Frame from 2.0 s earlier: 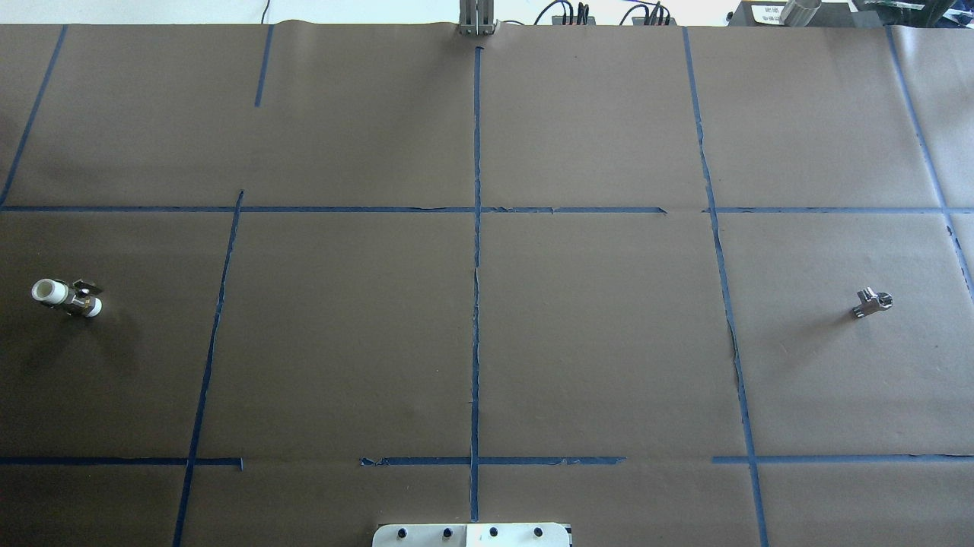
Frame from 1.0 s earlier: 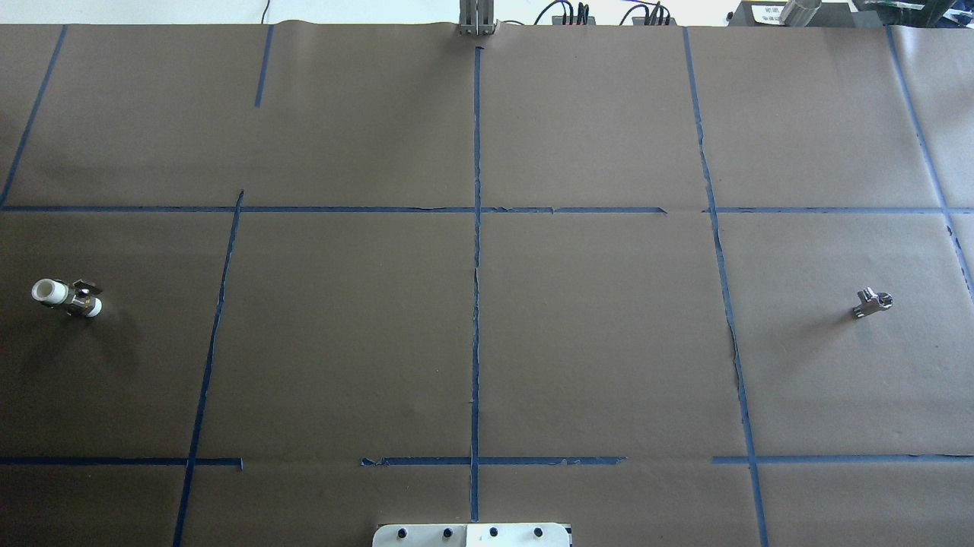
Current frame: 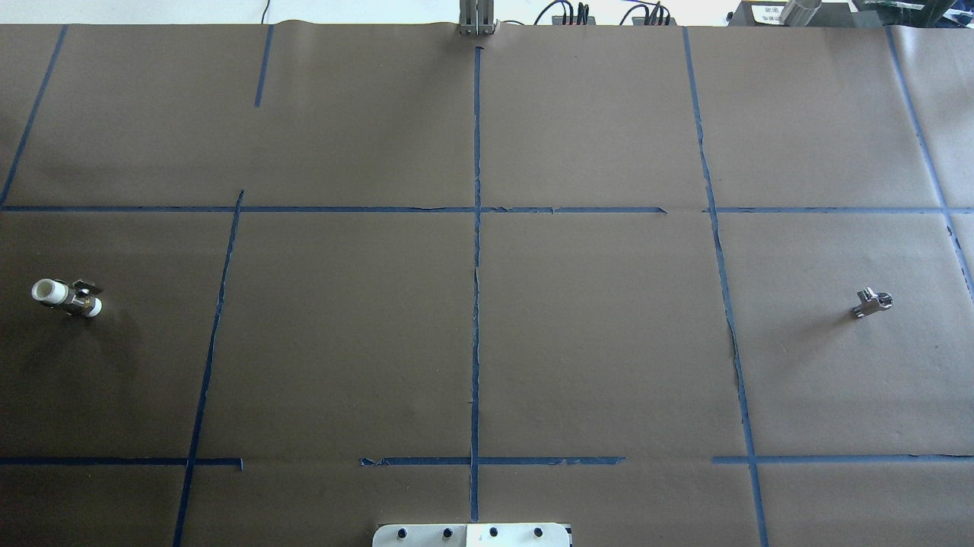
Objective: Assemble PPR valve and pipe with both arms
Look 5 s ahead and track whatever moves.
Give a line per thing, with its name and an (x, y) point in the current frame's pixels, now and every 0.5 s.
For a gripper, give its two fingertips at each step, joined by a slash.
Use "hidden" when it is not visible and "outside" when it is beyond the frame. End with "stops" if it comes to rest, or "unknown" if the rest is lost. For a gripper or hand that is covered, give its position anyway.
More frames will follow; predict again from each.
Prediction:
white and brass PPR valve: (68, 298) (68, 298) (68, 298) (68, 298) (68, 298) (68, 298) (72, 295) (121, 288) (266, 285) (417, 278) (489, 273)
robot's left gripper: outside outside/(4, 233) outside/(53, 273) (11, 274)/(68, 282) (19, 279)/(75, 288) (29, 284)/(75, 292) (49, 286)/(70, 289) (79, 264)/(104, 266) (251, 276)/(277, 277) (415, 264)/(440, 261) (479, 267)/(502, 262)

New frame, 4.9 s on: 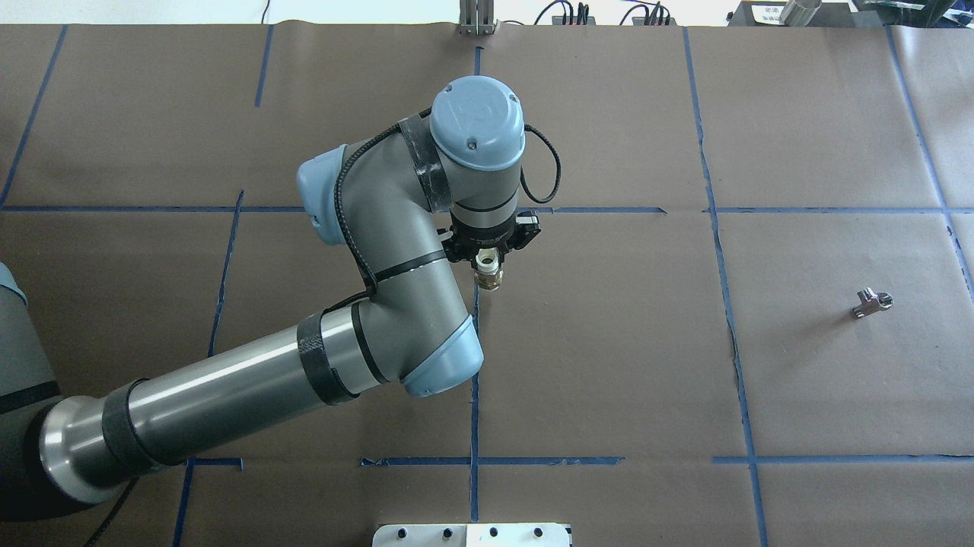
robot's left gripper: (475, 262)/(498, 257) (478, 274)/(500, 270) (467, 272)/(489, 269) (460, 272)/(485, 268) (448, 267)/(504, 258) (388, 252)/(450, 249) (215, 217)/(275, 231) outside/(9, 199) outside outside outside
robot's right gripper: outside outside outside outside outside outside outside outside (967, 216)/outside (892, 243)/(945, 235) (866, 287)/(918, 279)

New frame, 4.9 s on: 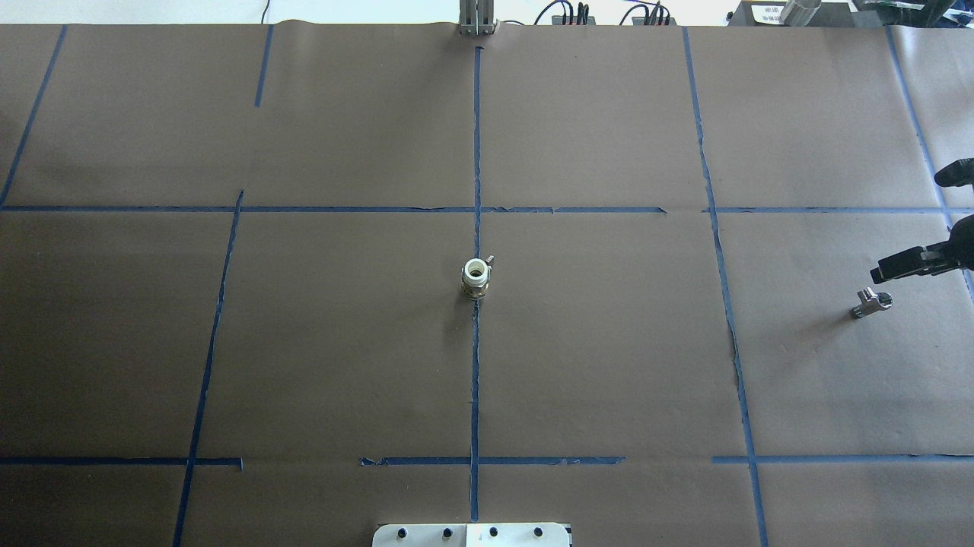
chrome tee pipe fitting: (872, 302) (872, 302) (872, 302) (865, 296) (820, 279) (721, 266) (622, 254) (530, 245) (473, 249) (461, 259) (470, 263)
robot's right gripper: (871, 278)/(923, 270) (855, 302)/(906, 291) (855, 307)/(897, 297) (862, 306)/(879, 302) (814, 279)/(829, 275) (702, 248)/(716, 242) (612, 233)/(628, 226) (526, 250)/(542, 240) (466, 245)/(482, 236) (456, 261)/(472, 251) (461, 264)/(477, 254)

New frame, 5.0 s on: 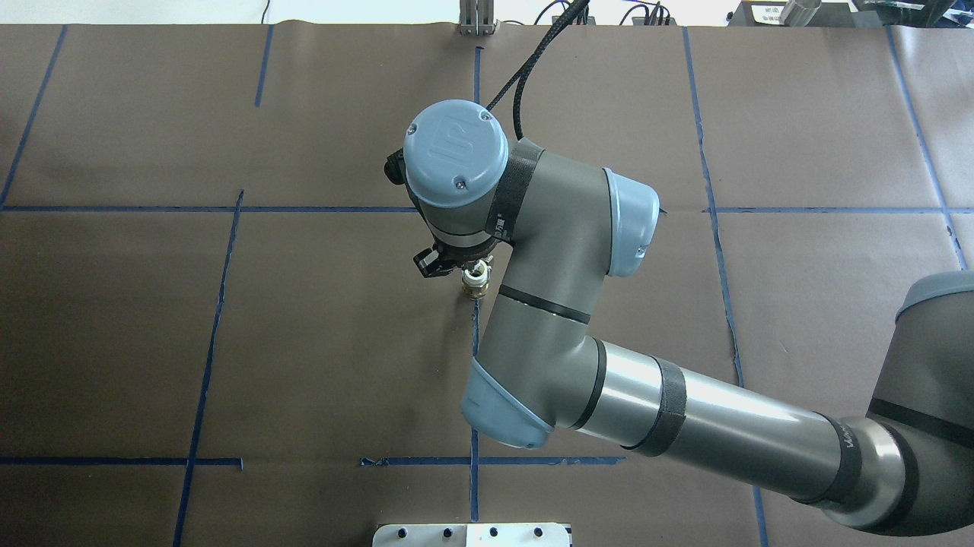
robot's right gripper: (461, 264)/(477, 254) (464, 263)/(480, 253) (464, 265)/(480, 255) (464, 269)/(480, 259) (466, 272)/(481, 263) (466, 275)/(483, 263) (450, 279)/(495, 250) (467, 232)/(524, 206) (555, 152)/(612, 137) (750, 107)/(796, 83) (954, 132)/outside

